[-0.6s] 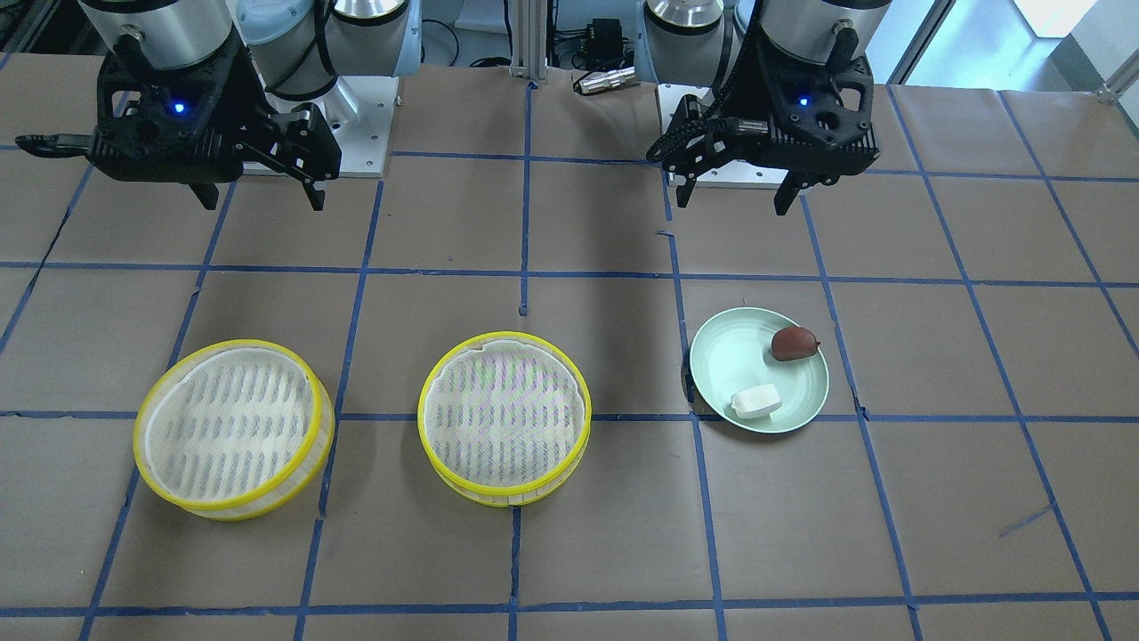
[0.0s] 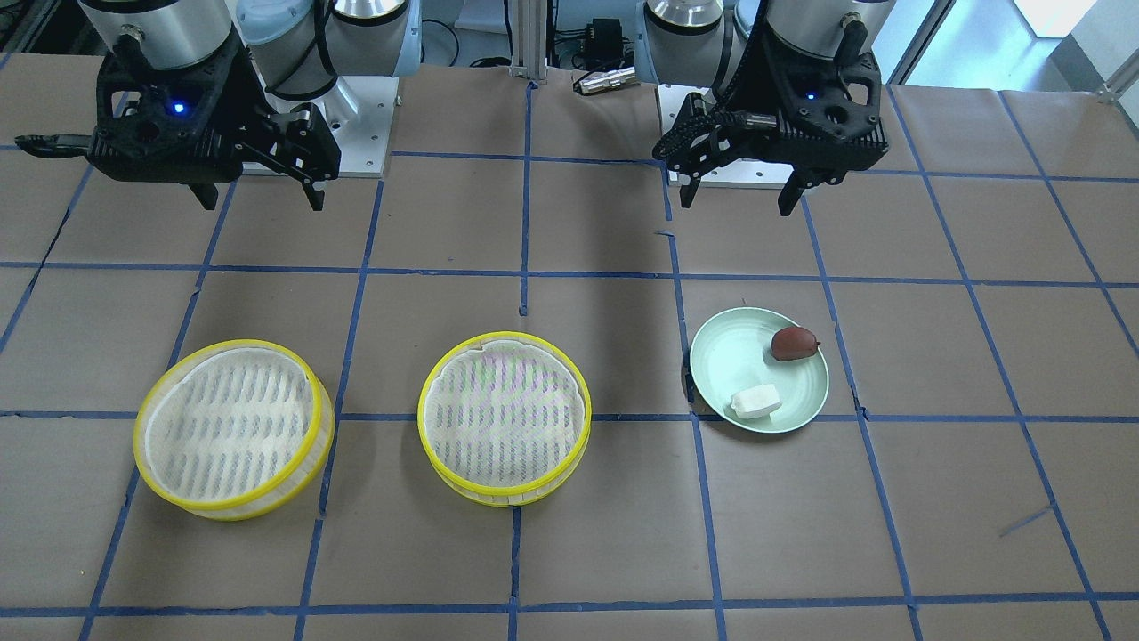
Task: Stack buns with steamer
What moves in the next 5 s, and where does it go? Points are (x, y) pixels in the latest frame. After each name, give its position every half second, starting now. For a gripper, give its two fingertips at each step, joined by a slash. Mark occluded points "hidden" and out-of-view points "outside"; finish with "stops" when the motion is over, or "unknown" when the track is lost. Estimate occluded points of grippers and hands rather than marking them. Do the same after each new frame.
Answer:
yellow-rimmed steamer tray: (233, 429) (233, 429) (233, 429) (233, 429) (233, 429) (231, 428) (226, 424) (221, 421) (311, 412) (416, 401) (471, 398)
robot's left gripper: (776, 212)/(687, 204) (830, 229)/(746, 217) (824, 330)/(761, 318) (796, 395)/(742, 385) (778, 398)/(751, 393) (750, 386)/(745, 385) (609, 368)/(605, 369) (548, 380)/(523, 391) (599, 379)/(544, 399) (764, 367)/(701, 368) (816, 338)/(756, 339)
robot's right gripper: (316, 204)/(219, 203) (281, 230)/(184, 231) (215, 320)/(126, 323) (180, 397)/(102, 402) (189, 411)/(118, 418) (184, 419)/(144, 423) (151, 428)/(144, 429) (125, 415)/(118, 415) (181, 400)/(174, 400) (321, 375)/(315, 373) (420, 367)/(413, 365)

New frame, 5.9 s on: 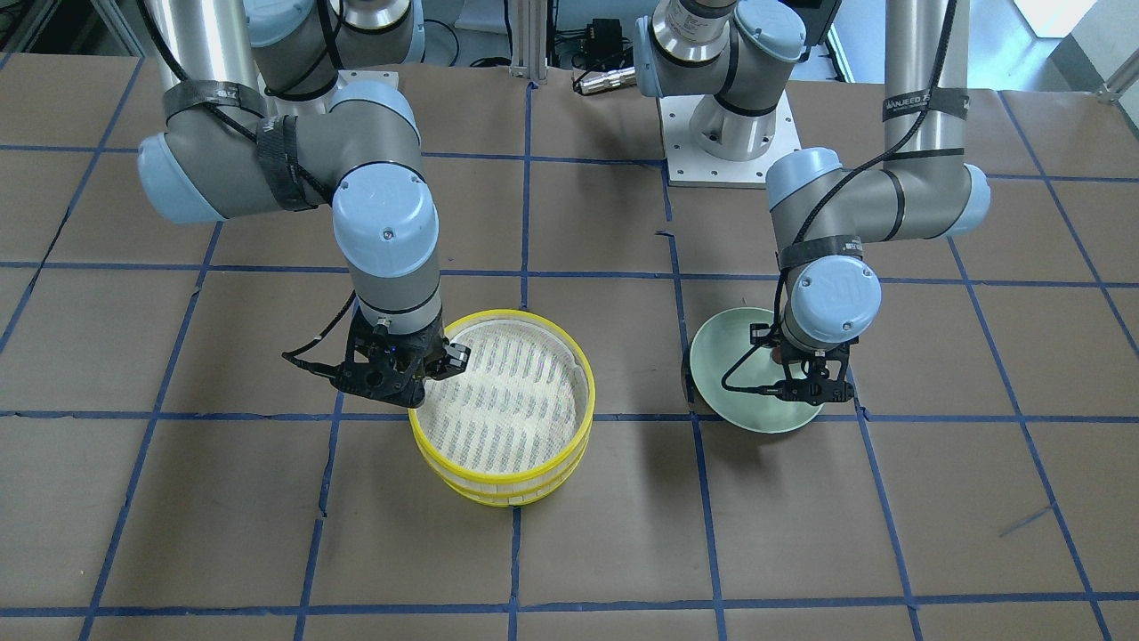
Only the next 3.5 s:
brown bun: hidden hidden hidden (532, 367) (527, 359) (523, 351) (518, 346) (513, 349)
robot's left gripper: (798, 348)/(787, 348) (759, 357)/(753, 357) (638, 354)/(633, 357) (538, 358)/(532, 364) (557, 349)/(516, 384) (640, 337)/(576, 356) (789, 251)/(698, 247) (811, 223)/(722, 218)
robot's right gripper: (420, 378)/(414, 376) (423, 377)/(417, 375) (428, 376)/(411, 372) (413, 365)/(356, 354) (320, 284)/(241, 272) (295, 213)/(206, 207) (302, 205)/(210, 203) (307, 196)/(209, 195)

